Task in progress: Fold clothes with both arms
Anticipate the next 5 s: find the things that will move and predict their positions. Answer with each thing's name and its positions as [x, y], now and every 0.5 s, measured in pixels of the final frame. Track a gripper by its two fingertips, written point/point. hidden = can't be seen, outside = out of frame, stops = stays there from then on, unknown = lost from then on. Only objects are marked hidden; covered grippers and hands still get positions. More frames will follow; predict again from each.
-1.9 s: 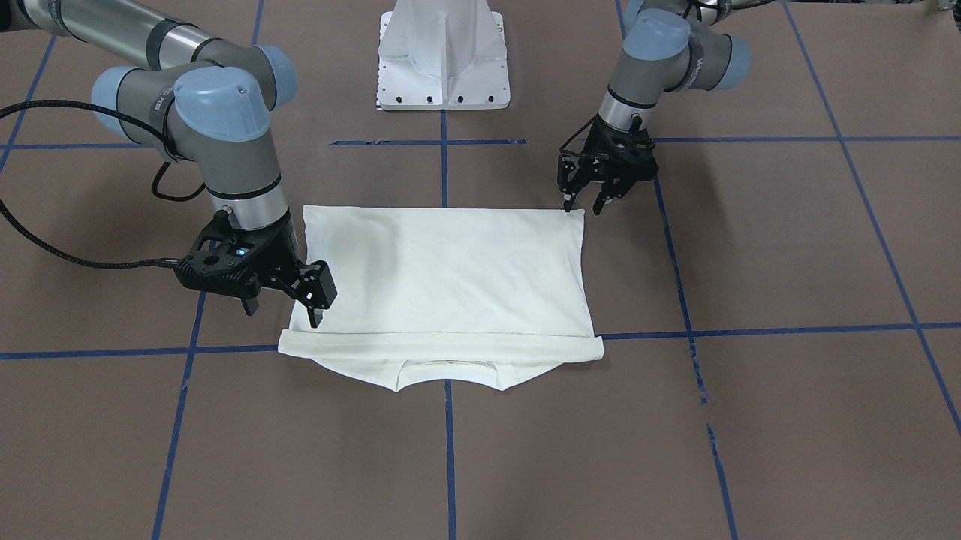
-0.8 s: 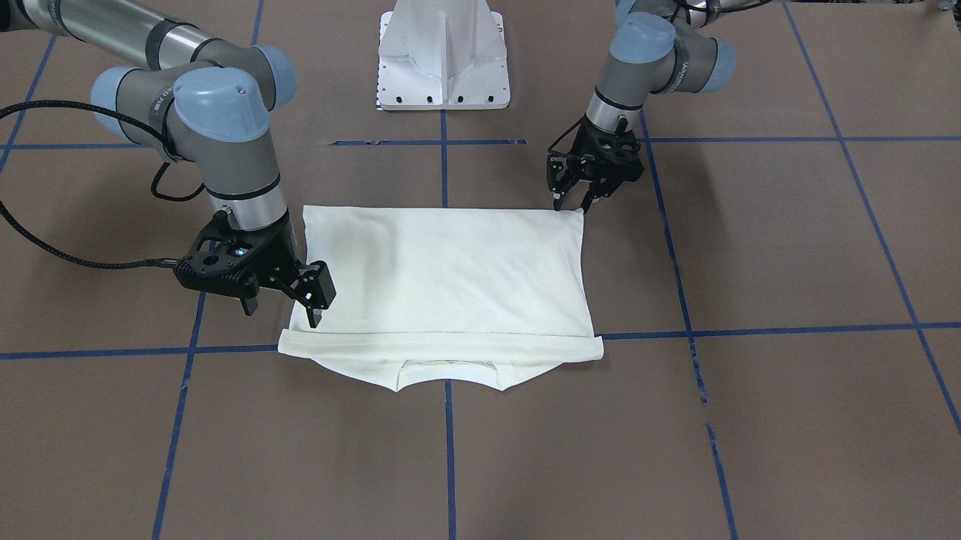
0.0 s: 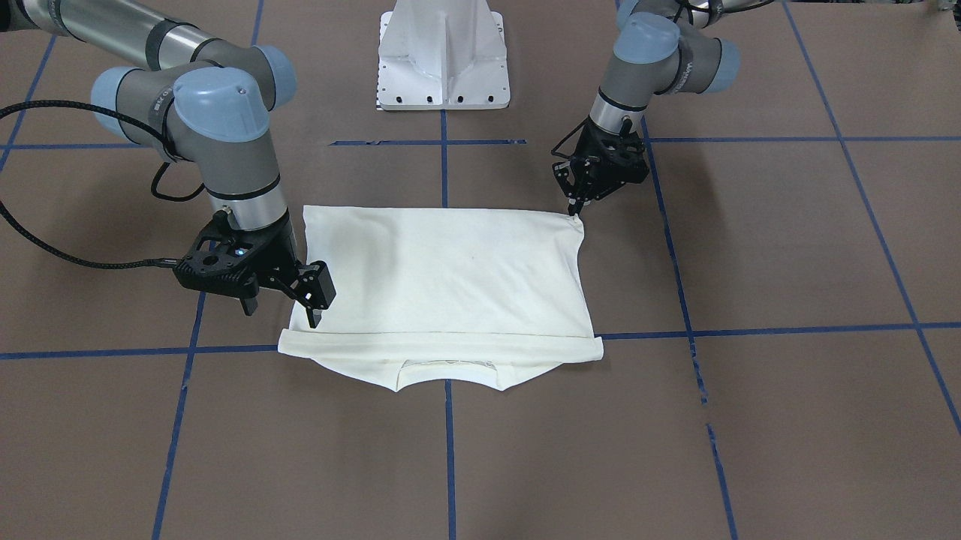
white T-shirt: [443, 293] [477, 305] [522, 339] [546, 360] [550, 369] stops
robot's left gripper: [573, 215]/[573, 215] [623, 255]/[622, 255] [690, 360]/[689, 360] [691, 468]/[691, 468] [705, 482]/[677, 479] [727, 447]/[663, 432] [730, 440]/[665, 424] stops
robot's right gripper: [314, 324]/[256, 313] [316, 324]/[257, 313] [320, 320]/[261, 310] [327, 311]/[267, 303] [347, 303]/[289, 295] [437, 317]/[386, 303] [465, 325]/[424, 312] [461, 325]/[425, 313] [462, 321]/[434, 312] [454, 318]/[441, 314] [447, 313]/[447, 312]

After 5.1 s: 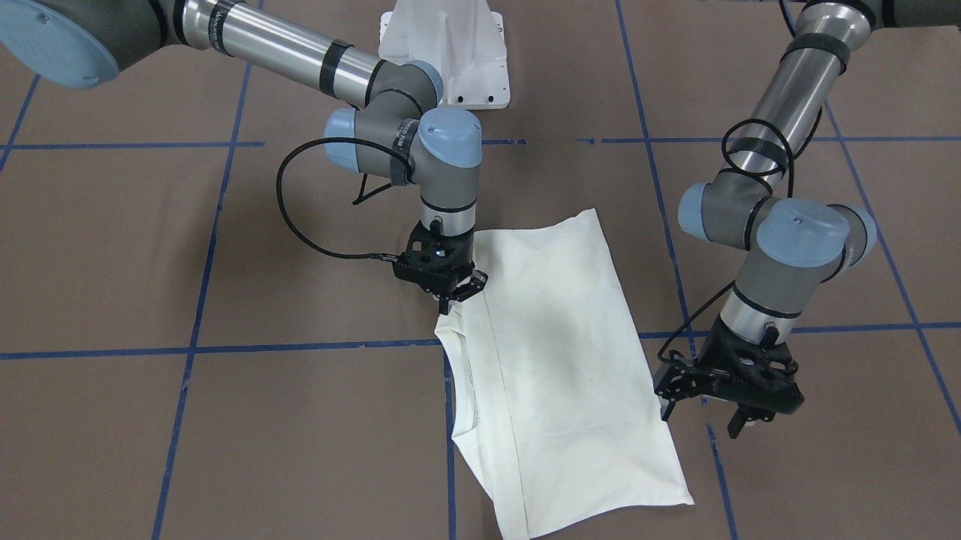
white T-shirt: [553, 375] [508, 352] [463, 329] [429, 312] stops
robot's left gripper: [728, 433]/[665, 417] [722, 431]/[659, 414] [716, 421]/[655, 404] [706, 398]/[647, 381] [689, 288]/[639, 271] [670, 245]/[623, 228] stops
robot's right gripper: [445, 311]/[445, 311] [378, 279]/[378, 278] [339, 247]/[339, 247] [351, 229]/[323, 227] [371, 204]/[320, 207] [389, 175]/[342, 186] [384, 173]/[360, 181] [374, 181]/[361, 185] [364, 184]/[364, 184] [344, 184]/[343, 184] [324, 185]/[323, 185]

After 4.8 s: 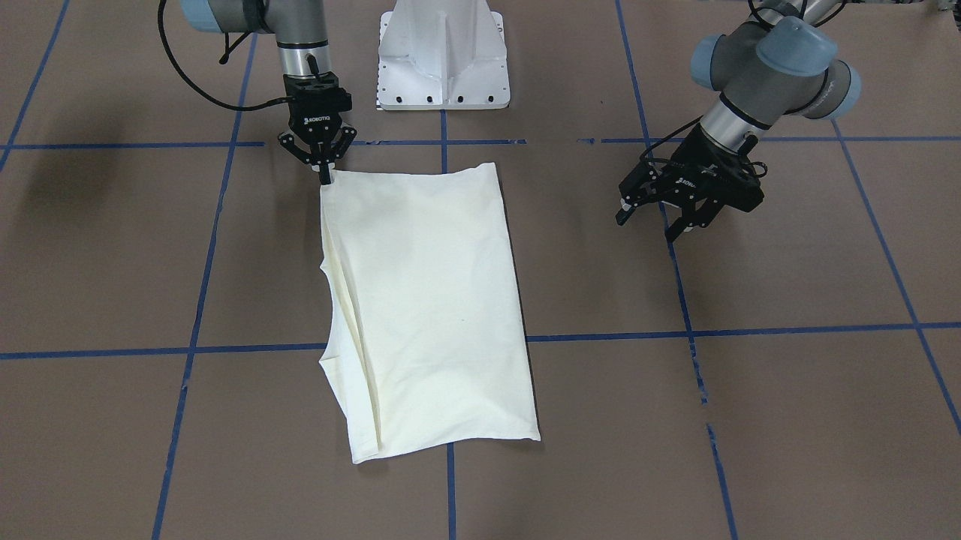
robot's left gripper: [665, 240]/[619, 223] [664, 239]/[618, 223] [625, 213]/[582, 199] [550, 163]/[512, 159] [507, 162]/[481, 165] [502, 172]/[478, 174] [497, 175]/[473, 178] [494, 177]/[470, 179] [491, 177]/[469, 179] [479, 180]/[477, 180] [476, 178]/[475, 178]
robot's right gripper: [327, 185]/[327, 185] [342, 174]/[317, 178] [371, 145]/[322, 159] [367, 152]/[321, 163] [361, 159]/[316, 167] [361, 160]/[316, 168] [361, 160]/[315, 168] [360, 160]/[315, 168] [360, 160]/[315, 168] [358, 164]/[313, 171] [348, 181]/[313, 176]

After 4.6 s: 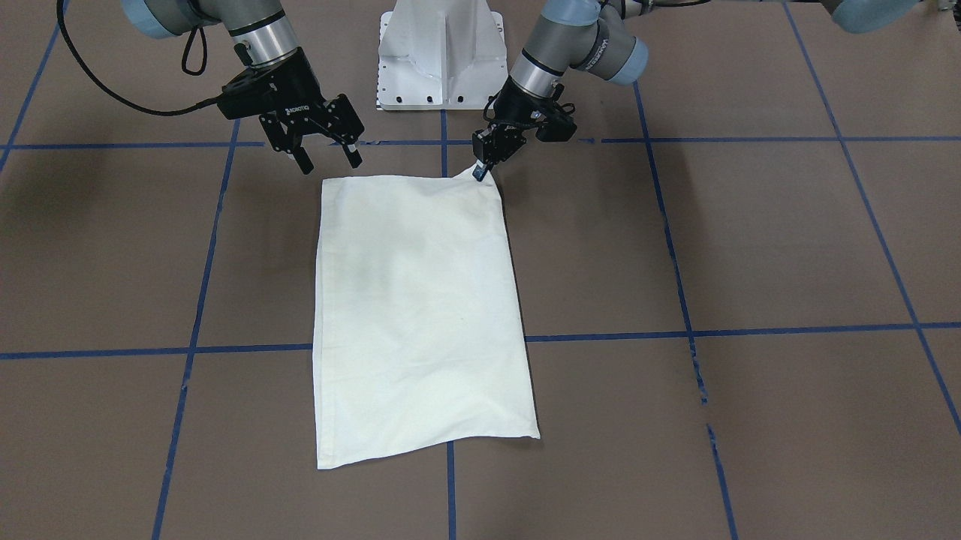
white T-shirt: [420, 315] [420, 315] [420, 315] [420, 315] [420, 315] [420, 315] [420, 315] [420, 315] [422, 300] [427, 255] [429, 218]
robot's left gripper: [478, 180]/[477, 180] [476, 177]/[475, 177] [472, 175]/[471, 175] [471, 175]/[470, 175] [470, 173]/[469, 173] [470, 172]/[469, 172] [469, 172]/[468, 172] [469, 170]/[467, 170] [467, 168]/[466, 168] [467, 128]/[466, 128] [480, 70]/[479, 70]
robot's right gripper: [357, 168]/[312, 174] [347, 186]/[317, 177] [360, 195]/[341, 184] [363, 190]/[343, 179] [360, 196]/[340, 185] [362, 199]/[342, 188] [377, 208]/[356, 197] [375, 205]/[360, 197] [365, 199]/[363, 198] [368, 168]/[367, 168] [364, 88]/[363, 88]

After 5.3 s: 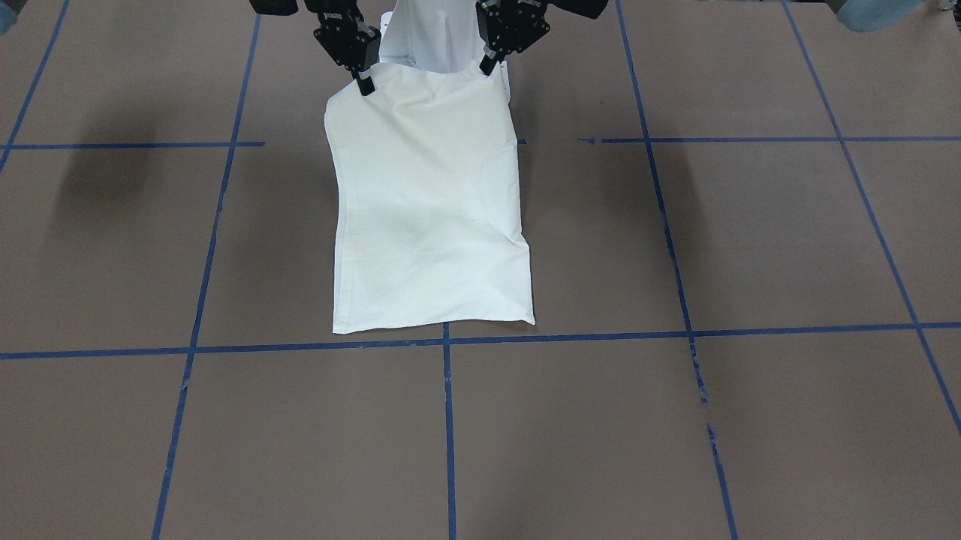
white T-shirt: [429, 201] [431, 227] [432, 253] [432, 261] [432, 264] stops
robot's left gripper: [487, 76]/[486, 76] [503, 136]/[502, 136] [506, 202]/[504, 202] [509, 256]/[507, 256] [510, 268]/[508, 268] [509, 268]/[507, 269] [518, 261]/[495, 262] [550, 236]/[497, 229] stops
robot's right gripper: [369, 97]/[368, 97] [372, 159]/[372, 159] [379, 218]/[378, 217] [386, 267]/[385, 266] [385, 281]/[385, 281] [380, 286]/[379, 286] [394, 288]/[371, 277] [428, 255]/[381, 246] [434, 243]/[383, 243] [419, 266]/[367, 265] [401, 328]/[346, 322]

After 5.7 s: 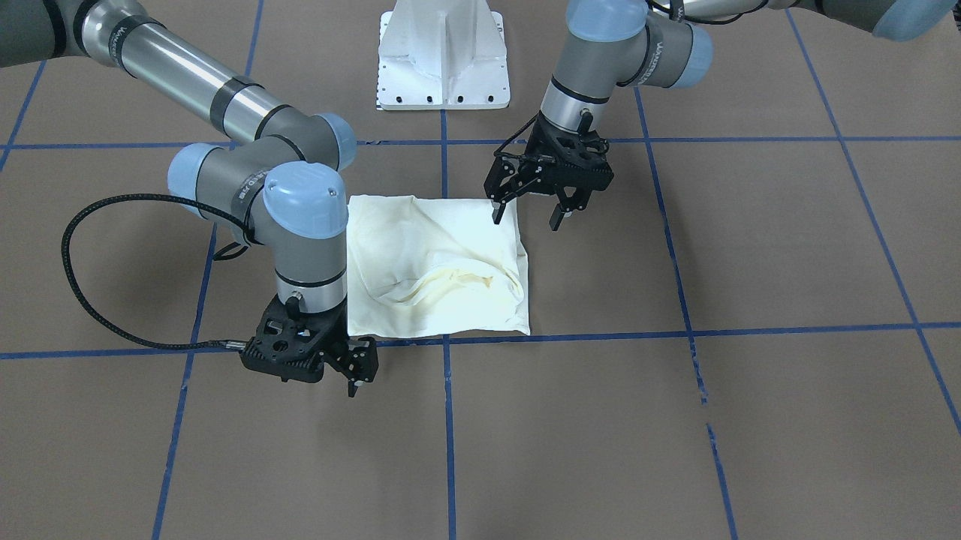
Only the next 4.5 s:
robot's left gripper: [550, 229]/[498, 222] [563, 222]/[510, 211] [575, 216]/[522, 203] [576, 216]/[523, 203] [576, 215]/[523, 202] [576, 215]/[523, 202] [576, 215]/[522, 202] [566, 212]/[515, 200] [534, 229]/[491, 219] [526, 243]/[486, 231]
robot's right gripper: [351, 392]/[290, 378] [423, 327]/[369, 315] [436, 305]/[388, 290] [435, 304]/[390, 289] [422, 304]/[401, 297] [400, 315]/[399, 314] [378, 333]/[376, 332] [396, 346]/[359, 334] [399, 346]/[343, 331] [398, 346]/[341, 331]

